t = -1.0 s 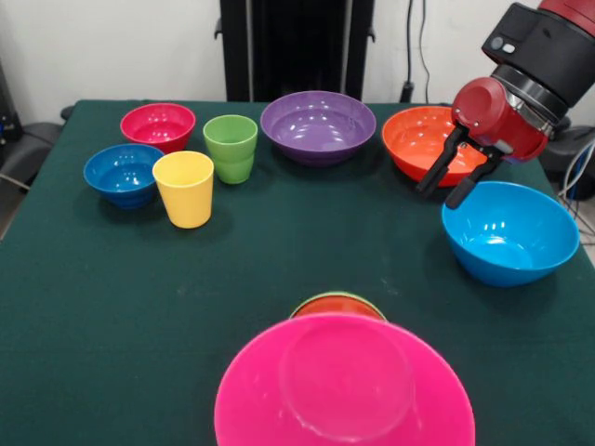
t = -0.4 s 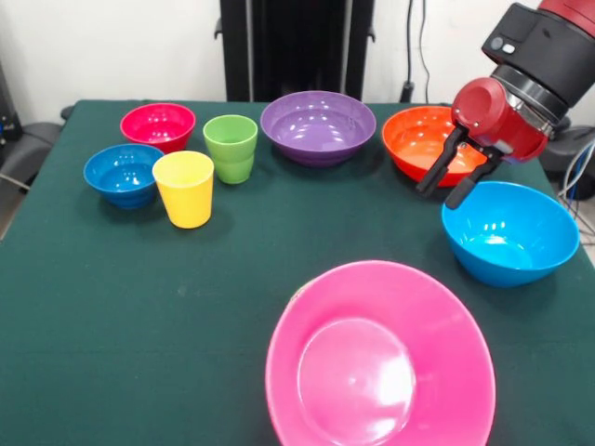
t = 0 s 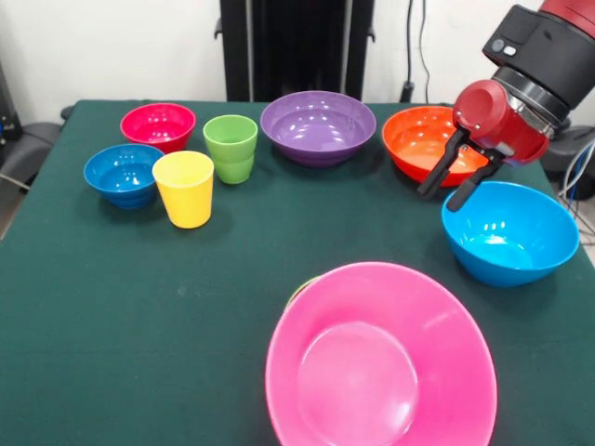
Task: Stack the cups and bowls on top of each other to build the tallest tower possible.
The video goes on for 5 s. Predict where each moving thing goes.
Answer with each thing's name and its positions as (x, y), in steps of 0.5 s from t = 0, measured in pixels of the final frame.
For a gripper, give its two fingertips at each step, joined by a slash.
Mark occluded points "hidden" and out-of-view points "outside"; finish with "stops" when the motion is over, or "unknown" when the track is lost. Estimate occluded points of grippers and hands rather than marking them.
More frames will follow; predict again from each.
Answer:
large pink bowl: (381, 362) (378, 366) (381, 368) (385, 370) (379, 381) stops
small orange bowl: (337, 321) (333, 320) (331, 319) (331, 318) (324, 314) stops
small green bowl: (336, 321) (330, 319) (328, 318) (328, 317) (319, 312) stops
gripper: (455, 211)/(434, 201) (458, 216)/(438, 206) (470, 222)/(449, 212) (467, 228)/(444, 218) (460, 231)/(433, 221) (477, 241)/(443, 229) (492, 256)/(454, 244) (484, 259)/(446, 248) (453, 264)/(415, 252) (429, 276)/(403, 268) (408, 276)/(408, 276)

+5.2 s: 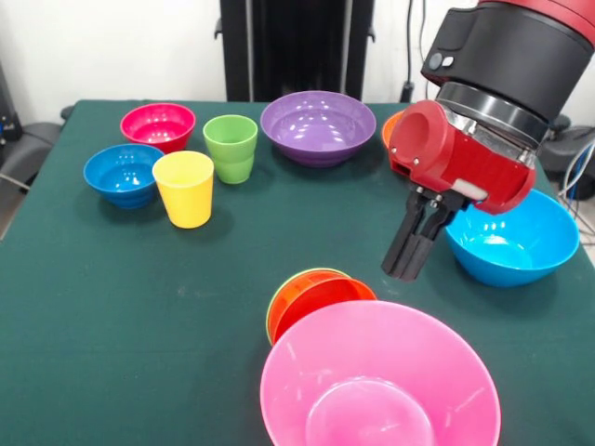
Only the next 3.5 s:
gripper: (412, 277)/(412, 277) (429, 297)/(429, 297) (421, 338)/(421, 338) (380, 359)/(380, 359) (379, 359)/(379, 359) (391, 344)/(391, 344) (408, 321)/(408, 321) (389, 307)/(389, 307)

